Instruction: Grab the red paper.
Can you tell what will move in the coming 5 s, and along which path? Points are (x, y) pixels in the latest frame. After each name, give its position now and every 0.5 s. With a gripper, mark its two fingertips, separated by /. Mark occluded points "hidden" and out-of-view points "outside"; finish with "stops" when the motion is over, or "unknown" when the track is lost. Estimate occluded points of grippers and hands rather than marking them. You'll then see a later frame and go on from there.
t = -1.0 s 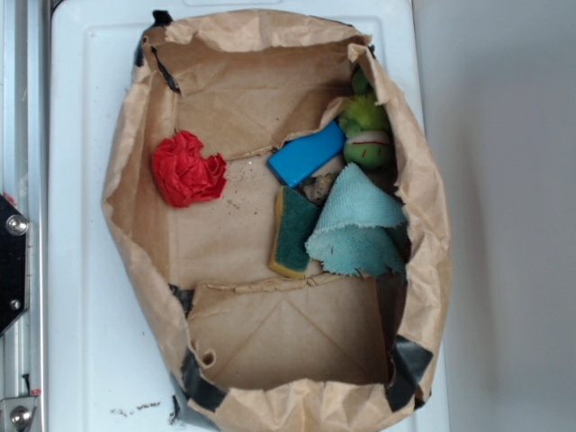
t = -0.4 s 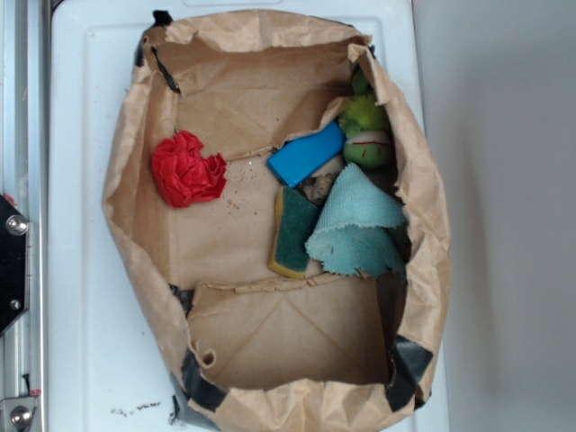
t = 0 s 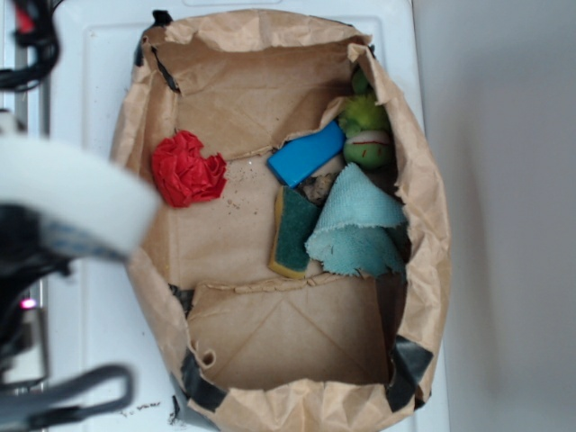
robot's right gripper: (56, 174)/(60, 313) (175, 118)/(171, 237) (231, 131)/(213, 235) (239, 129)/(230, 231) (227, 134)/(213, 230) (236, 134)/(221, 219) (279, 118)/(272, 207) (274, 107)/(266, 190) (241, 132)/(233, 212) (221, 136)/(213, 215) (233, 149)/(224, 227)

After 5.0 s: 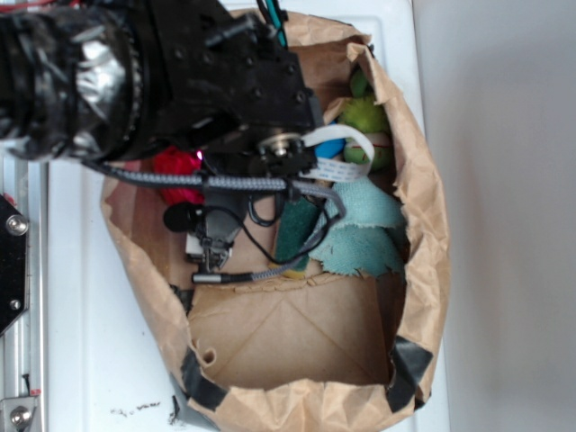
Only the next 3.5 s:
crumpled red paper: (187, 168) (184, 169) (177, 169) (182, 165) (174, 168) (161, 173) (165, 183) (194, 203)
robot's right gripper: (233, 149)/(224, 227) (234, 153)/(225, 230) (205, 143)/(190, 216) (214, 141)/(201, 213) (222, 156)/(213, 212) (213, 167)/(205, 212) (228, 201)/(221, 248) (262, 225)/(258, 274)

